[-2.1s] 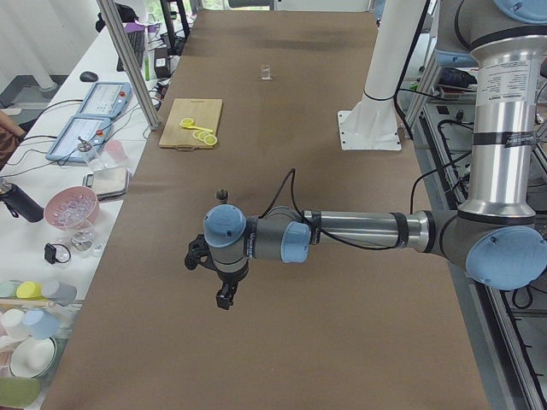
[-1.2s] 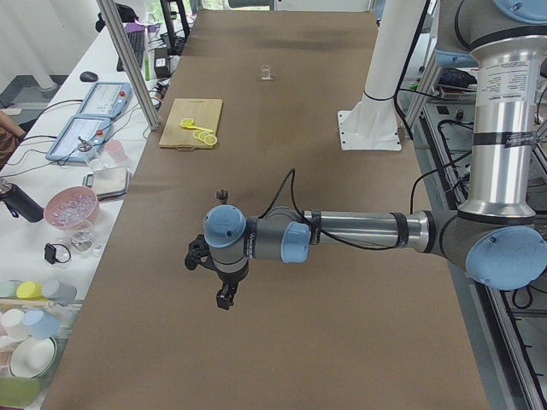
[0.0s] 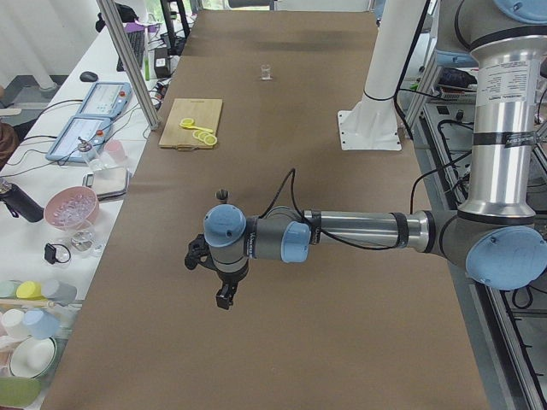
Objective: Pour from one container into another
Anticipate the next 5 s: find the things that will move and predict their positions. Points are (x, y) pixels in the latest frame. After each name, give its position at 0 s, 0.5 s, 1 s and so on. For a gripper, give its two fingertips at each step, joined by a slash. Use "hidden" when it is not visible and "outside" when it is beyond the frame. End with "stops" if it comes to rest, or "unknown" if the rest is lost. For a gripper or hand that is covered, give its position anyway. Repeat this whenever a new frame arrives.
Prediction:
robot's left gripper: (230, 302)/(243, 273) (230, 302)/(243, 273) (230, 302)/(243, 273) (230, 302)/(242, 273) (230, 302)/(242, 272) (230, 302)/(242, 273) (229, 302)/(242, 273) (227, 295)/(240, 266) (233, 273)/(242, 244) (250, 242)/(253, 214) (270, 218)/(267, 191)
robot's right gripper: (276, 2)/outside (274, 4)/outside (271, 8)/(270, 1) (265, 9)/(263, 2) (262, 10)/(259, 4) (264, 11)/(260, 6) (263, 11)/(260, 6) (263, 11)/(259, 6) (264, 14)/(259, 9) (263, 16)/(258, 10) (262, 16)/(253, 10)

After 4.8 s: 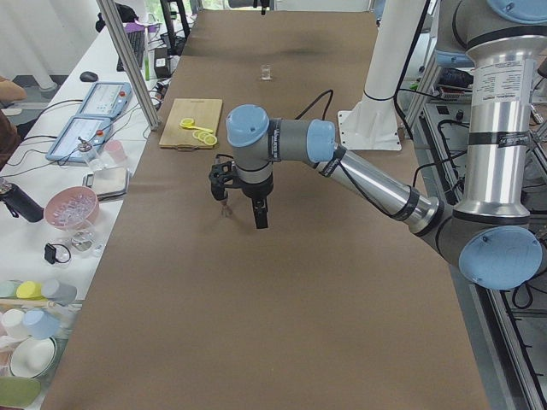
robot's left gripper: (263, 226)/(261, 199) (278, 209)/(272, 184) (276, 199)/(270, 177) (274, 194)/(270, 173) (270, 192)/(267, 172) (268, 200)/(268, 181) (254, 190)/(256, 172) (246, 181)/(248, 164) (251, 195)/(251, 179) (251, 196)/(250, 179) (246, 198)/(244, 182)
robot's right gripper: (263, 16)/(255, 9) (258, 20)/(247, 14) (256, 27)/(242, 22) (263, 29)/(249, 25) (274, 30)/(260, 26) (280, 33)/(266, 29) (284, 36)/(269, 33) (277, 41)/(263, 38) (275, 49)/(261, 46) (271, 54)/(258, 49) (272, 64)/(258, 59)

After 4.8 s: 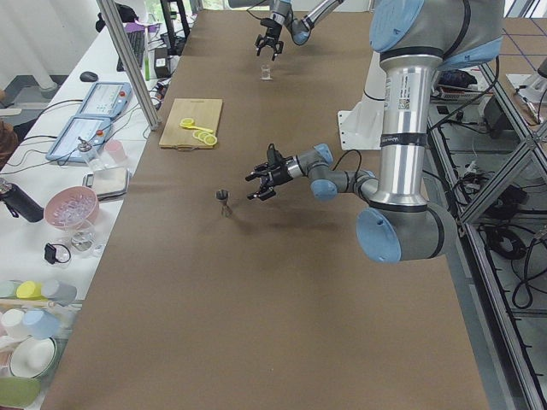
robot's left gripper: (248, 197)/(246, 181) (245, 200)/(243, 184) (245, 211)/(243, 195) (245, 210)/(242, 193) (242, 208)/(239, 192) (239, 209)/(236, 193) (232, 209)/(228, 193) (228, 208)/(224, 191) (228, 211)/(224, 194) stops
robot's right gripper: (271, 61)/(258, 56) (275, 68)/(261, 64) (274, 70)/(260, 65) (273, 71)/(259, 67) (270, 72)/(257, 67) (269, 72)/(256, 67) (271, 74)/(258, 70) (270, 75)/(257, 70) (267, 75)/(256, 70) (269, 77)/(257, 72) (269, 78)/(258, 74)

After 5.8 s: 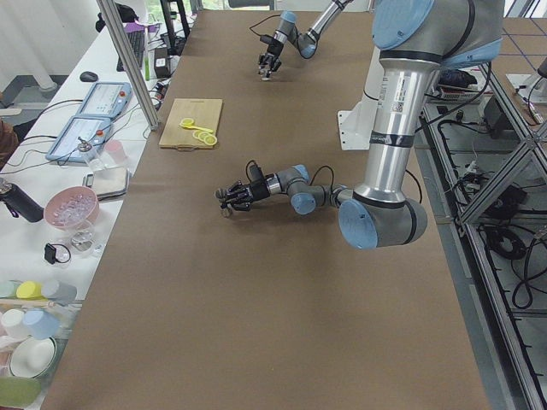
metal jigger: (223, 202) (211, 197) (210, 176) (210, 153) (223, 136) (243, 122) (259, 110) (262, 111) (266, 111) (269, 111) (272, 105)
small clear glass beaker: (266, 73) (265, 73) (266, 67) (266, 62) (264, 57) (260, 54) (257, 51) (258, 52) (260, 52) (261, 53) (255, 51)
robot's left gripper: (221, 208)/(219, 200) (208, 203)/(206, 198) (200, 191)/(199, 187) (203, 163)/(205, 160) (225, 135)/(228, 132) (246, 116)/(250, 114) (257, 114)/(261, 112) (262, 116)/(266, 114) (262, 117)/(266, 115) (267, 115)/(271, 114) (269, 108)/(273, 107)
robot's right gripper: (266, 78)/(259, 75) (265, 78)/(259, 75) (267, 75)/(261, 73) (269, 68)/(261, 65) (266, 63)/(258, 61) (261, 59)/(253, 57) (259, 57)/(251, 54) (258, 58)/(249, 56) (262, 58)/(253, 57) (265, 58)/(255, 57) (258, 57)/(249, 56)

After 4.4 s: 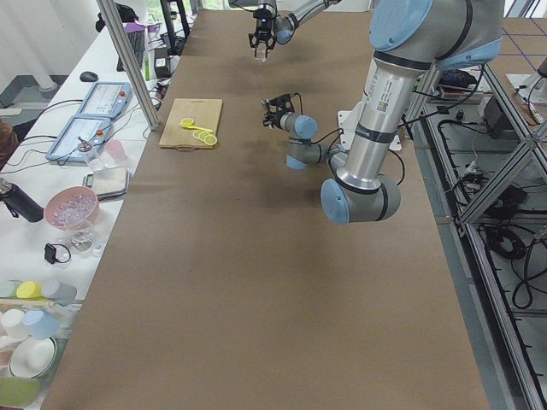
small clear glass beaker: (262, 53) (255, 51) (256, 55) (258, 59) (262, 65) (266, 70) (269, 73) stops
robot's left gripper: (266, 116)/(270, 114) (269, 109)/(273, 108) (269, 106)/(273, 105) stops
robot's right gripper: (265, 59)/(256, 58) (259, 57)/(250, 56) (258, 60)/(249, 59) (264, 68)/(253, 66) (268, 74)/(258, 72) (270, 78)/(259, 77) (273, 80)/(263, 79) stops

